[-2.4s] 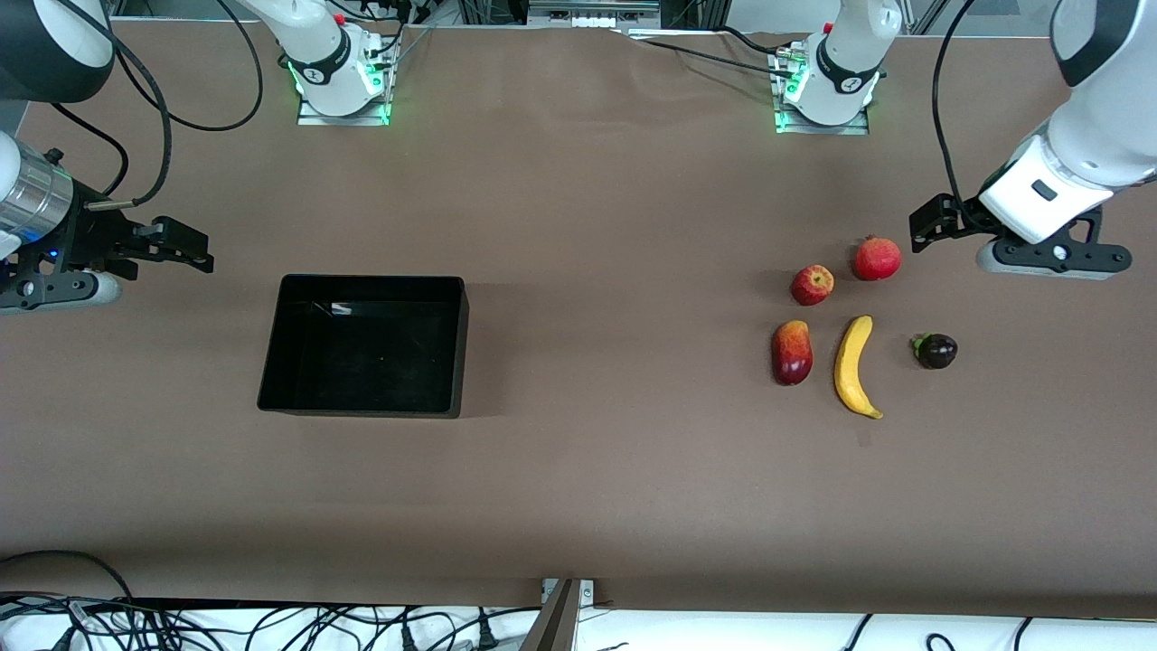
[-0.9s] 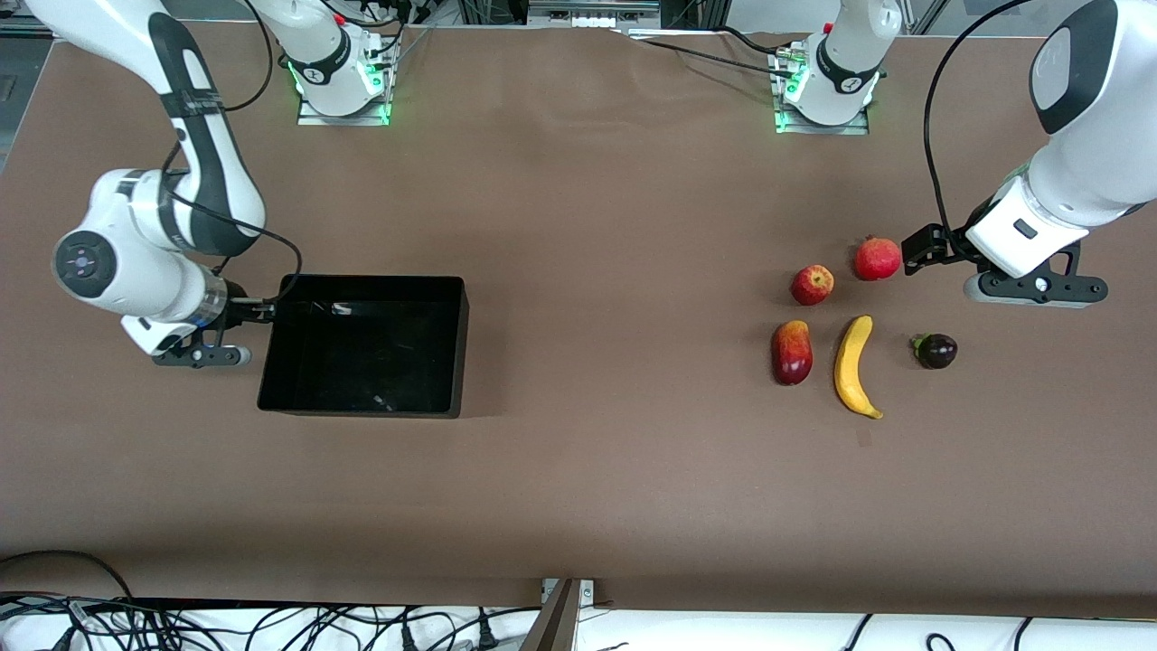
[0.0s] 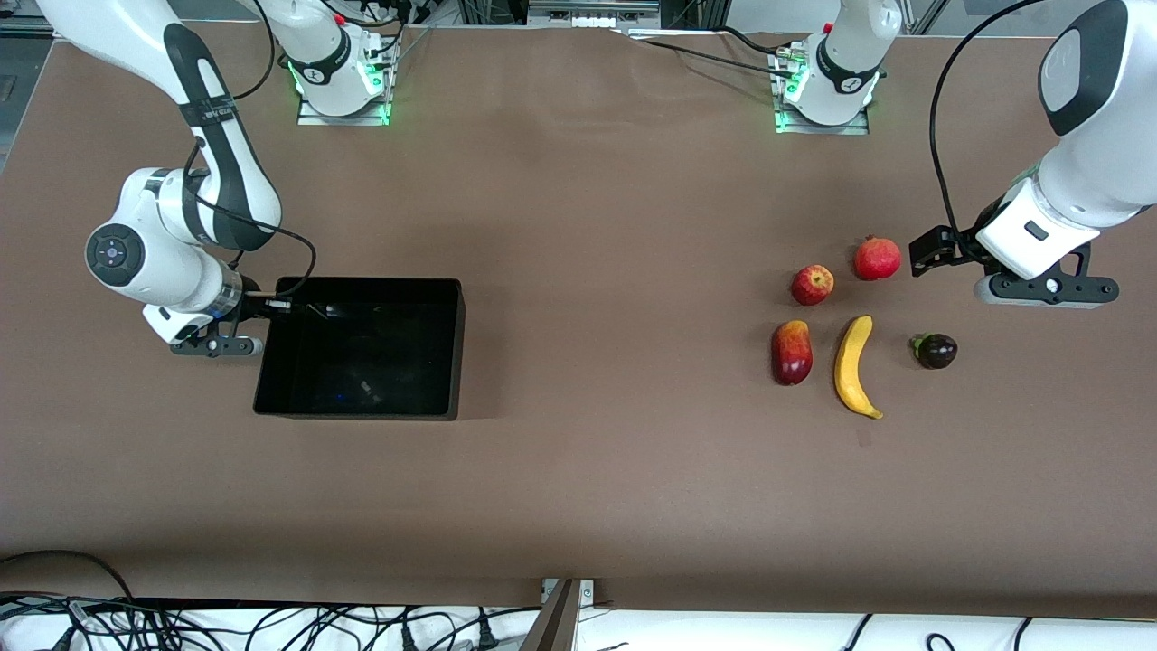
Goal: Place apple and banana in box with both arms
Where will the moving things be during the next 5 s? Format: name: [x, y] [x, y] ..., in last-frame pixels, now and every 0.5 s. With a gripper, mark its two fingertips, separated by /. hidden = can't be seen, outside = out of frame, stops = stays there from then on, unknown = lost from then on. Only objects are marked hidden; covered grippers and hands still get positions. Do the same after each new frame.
black box: [360, 347] [469, 341] [579, 334] [649, 336] [674, 347] [685, 342] stops
robot's left gripper: [916, 270]/[983, 273] [917, 271]/[984, 274] [916, 272]/[983, 275] [915, 273]/[981, 275] [912, 274]/[979, 277] [890, 264]/[953, 268] [853, 269]/[909, 275] [790, 270]/[840, 281] [788, 271]/[834, 285] [791, 275]/[835, 290] [799, 279]/[832, 292]
robot's right gripper: [277, 317]/[280, 318] [313, 340]/[317, 339] [474, 309]/[477, 309] [562, 298]/[565, 298] [582, 312]/[584, 312] [593, 306]/[596, 306] [582, 309]/[615, 307] [419, 338]/[479, 337] [280, 291]/[345, 292] [206, 261]/[274, 258] [186, 230]/[253, 224]

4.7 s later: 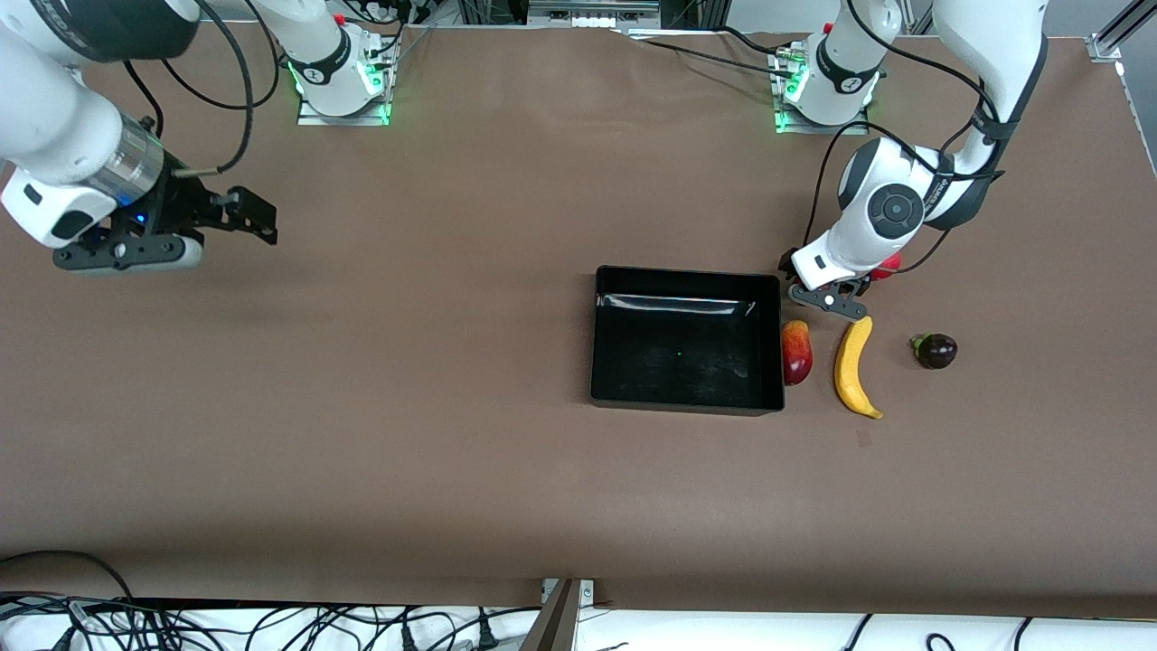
small red-yellow apple: [812, 284] hidden [804, 291] hidden hidden [725, 306] stops
yellow banana: [853, 367] [853, 367] [853, 367] [853, 367] [853, 367] [853, 367] [853, 367] [853, 367] [853, 367] [860, 368] [820, 351]
robot's left gripper: [789, 277]/[833, 292] [814, 278]/[848, 291] [788, 286]/[829, 293] [727, 303]/[763, 300] [707, 307]/[742, 305] [700, 313]/[746, 310] [816, 353]/[872, 341] [850, 373]/[902, 377] [825, 373]/[871, 376] [839, 368]/[856, 371] [834, 358]/[854, 360]
robot's right gripper: [202, 245]/[269, 240] [177, 231]/[244, 226] [151, 238]/[220, 235] [140, 240]/[211, 238] [138, 241]/[208, 239] [142, 244]/[211, 243] [140, 246]/[210, 244] [143, 262]/[212, 260] [144, 272]/[213, 271] [143, 273]/[212, 271] [102, 281]/[171, 284]

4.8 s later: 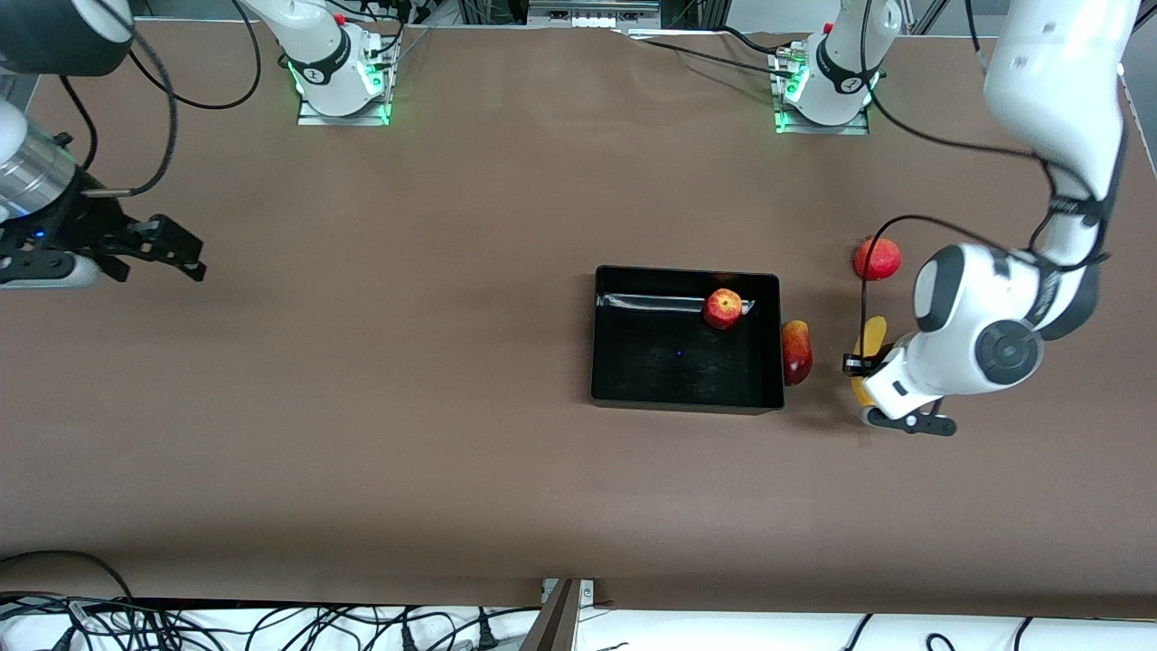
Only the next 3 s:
yellow banana: [870, 369] [759, 329] [693, 332] [667, 338] [658, 342] stops
robot's left gripper: [850, 371]/[869, 374] [731, 325]/[751, 328] [656, 329]/[675, 331] [637, 338]/[654, 340] [667, 338]/[710, 340] [798, 313]/[863, 308] [904, 265]/[978, 271]
robot's right gripper: [128, 276]/[198, 275] [96, 283]/[165, 287] [129, 285]/[198, 284] [147, 283]/[217, 280] stops

